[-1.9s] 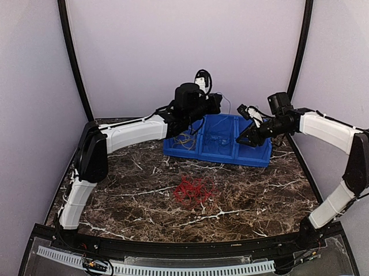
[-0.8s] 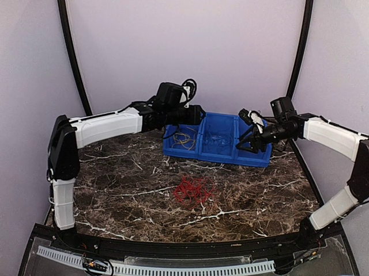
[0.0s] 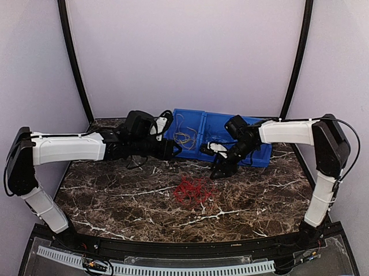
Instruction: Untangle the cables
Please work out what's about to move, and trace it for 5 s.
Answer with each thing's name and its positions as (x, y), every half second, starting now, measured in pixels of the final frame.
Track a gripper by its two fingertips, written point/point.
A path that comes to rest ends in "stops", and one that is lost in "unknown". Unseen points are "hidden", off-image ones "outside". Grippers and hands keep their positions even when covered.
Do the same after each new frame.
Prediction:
red cable: (194, 189) (194, 189) (195, 182) (199, 174) (227, 104) (229, 112) (238, 117) (250, 122) (253, 137) (253, 146) (253, 147)
robot's left gripper: (172, 147)/(181, 150) (176, 149)/(185, 152) (179, 167)/(188, 174) (199, 165)/(203, 169) (192, 178)/(194, 179) (186, 176)/(190, 179) (185, 160)/(193, 164) (185, 159)/(193, 164) (186, 157)/(194, 162) (185, 154)/(194, 158) (176, 159)/(186, 163)
robot's right gripper: (211, 178)/(212, 170) (209, 186)/(209, 179) (205, 167)/(205, 167) (199, 143)/(199, 142) (234, 71)/(233, 70) (240, 74)/(240, 74) (245, 92)/(245, 92) (259, 99)/(260, 99) (262, 116)/(262, 116) (260, 119)/(265, 118) (235, 139)/(237, 133)

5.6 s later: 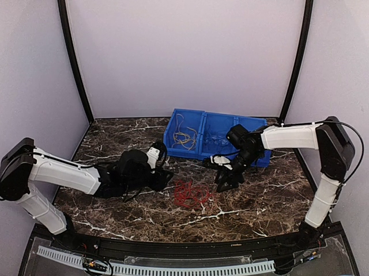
red cable: (193, 194) (193, 194) (196, 190) (198, 186) (200, 184) (198, 183) (198, 183) (204, 171) (214, 143) (225, 118) (230, 105)
red cable: (188, 196) (188, 196) (191, 196) (194, 197) (195, 195) (195, 195) (195, 195) (199, 186) (198, 183) (194, 181) (180, 186)
robot's left gripper: (163, 169)/(173, 174) (163, 168)/(173, 173) (180, 163)/(191, 175) (198, 162)/(206, 171) (188, 156)/(200, 165) (176, 161)/(189, 171) (197, 158)/(204, 163) (201, 169)/(203, 170) (197, 178)/(198, 178) (192, 180)/(193, 180) (173, 175)/(176, 177)
robot's right gripper: (218, 191)/(217, 182) (217, 195)/(216, 190) (210, 172)/(210, 172) (208, 167)/(208, 166) (208, 162)/(208, 162) (208, 162)/(207, 161) (206, 161)/(206, 161) (208, 146)/(208, 145) (230, 99)/(229, 99) (259, 64)/(259, 63) (278, 36)/(278, 36)

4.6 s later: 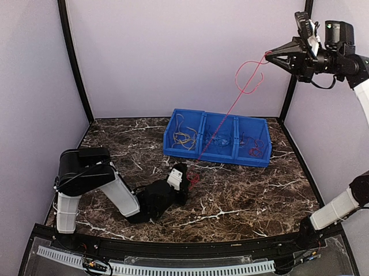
red cable: (228, 112) (231, 102) (222, 159) (223, 192) (224, 194) (224, 194) (217, 186) (213, 182) (213, 181) (214, 180) (219, 162)
red cable: (192, 180) (175, 188) (174, 192) (180, 196) (181, 200) (180, 200) (188, 184) (186, 187) (188, 189) (192, 190) (191, 181)
robot's left gripper: (189, 179)/(190, 180) (168, 175)/(170, 176) (165, 172)/(166, 173) (178, 183)/(179, 184) (179, 184)/(181, 186) (180, 182)/(182, 184) (177, 187)/(181, 191) (177, 189)/(181, 193) (160, 180)/(168, 189) (180, 182)/(187, 186) (183, 186)/(188, 189)
robot's right gripper: (267, 56)/(267, 56) (279, 39)/(279, 38) (261, 138)/(262, 136) (239, 177)/(237, 163) (203, 187)/(199, 170) (193, 189)/(191, 178) (188, 166)/(188, 165) (194, 152)/(194, 152) stops

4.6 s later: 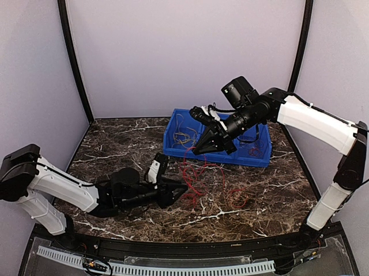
red cable: (214, 180) (219, 159) (224, 138) (237, 102) (259, 92) (252, 101) (245, 130) (245, 129) (245, 128) (245, 128) (246, 123)
red cable: (192, 189) (191, 180) (190, 172) (192, 148) (182, 142) (189, 155) (197, 182) (208, 181) (210, 184) (208, 186) (207, 189)
robot's left gripper: (181, 183)/(187, 187) (185, 187)/(189, 189) (178, 192)/(178, 192) (164, 186)/(164, 186) (123, 193)/(124, 193) (119, 195)/(119, 195) (128, 181)/(139, 185) (184, 159)/(194, 170) (220, 155)/(226, 170) (229, 163)/(233, 177) (237, 177)/(238, 180)
robot's right gripper: (195, 152)/(194, 152) (195, 151)/(194, 151) (225, 92)/(225, 92) (268, 49)/(268, 48) (280, 36)/(281, 35) (280, 36)/(280, 36) (256, 79)/(256, 79) (255, 83)/(255, 82) stops

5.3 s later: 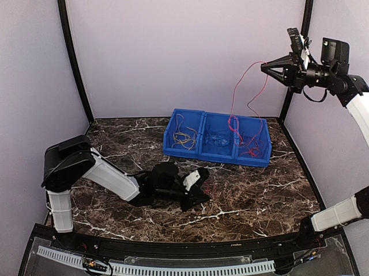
red cable: (247, 114) (248, 118) (240, 127) (242, 131) (241, 132) (240, 131) (244, 131) (245, 127) (248, 120) (252, 111) (258, 97)
red cable: (208, 193) (186, 195) (187, 201) (187, 202) (187, 202) (187, 202) (187, 202) (187, 202) (187, 202) (187, 202) (183, 205)
robot's left gripper: (209, 198)/(209, 198) (173, 188)/(180, 196) (181, 156)/(192, 166) (214, 146)/(223, 155) (223, 150)/(230, 156) (226, 145)/(233, 150) (226, 147)/(232, 150) (228, 139)/(234, 139) (229, 152)/(235, 153) (221, 168)/(228, 169) (209, 178)/(216, 181)
robot's right gripper: (262, 68)/(262, 68) (254, 77)/(253, 77) (246, 91)/(246, 90) (245, 97)/(245, 96) (244, 97)/(244, 96) (246, 96)/(245, 96) (246, 96)/(245, 96) (246, 91)/(246, 90) (252, 72)/(252, 72) (269, 51)/(269, 50) (277, 39)/(277, 39)

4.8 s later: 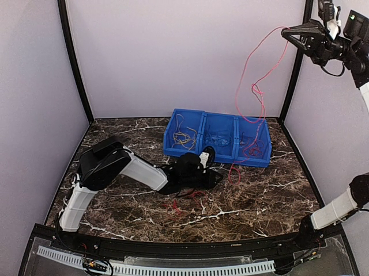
red cable: (256, 97) (262, 98) (261, 105) (260, 113) (258, 125) (253, 139) (250, 141) stops
red cable: (184, 203) (181, 208) (181, 208) (181, 208) (181, 208) (181, 208) (181, 208) (181, 208) (181, 208) (181, 207) (189, 191)
robot's left gripper: (215, 175)/(222, 177) (201, 176)/(208, 178) (196, 169)/(203, 171) (193, 168)/(201, 171) (189, 165)/(197, 168) (184, 166)/(192, 169) (173, 166)/(183, 170) (158, 186)/(168, 188) (155, 206)/(162, 212) (161, 212)/(166, 218) (166, 211)/(166, 211)
robot's right gripper: (283, 33)/(282, 33) (280, 38)/(280, 38) (273, 60)/(273, 60) (273, 64)/(274, 64) (268, 84)/(268, 83) (254, 117)/(254, 117) (253, 133)/(262, 122) (242, 143)/(246, 127) (211, 200)/(209, 188) (194, 199)/(193, 195) (198, 196)/(198, 196)

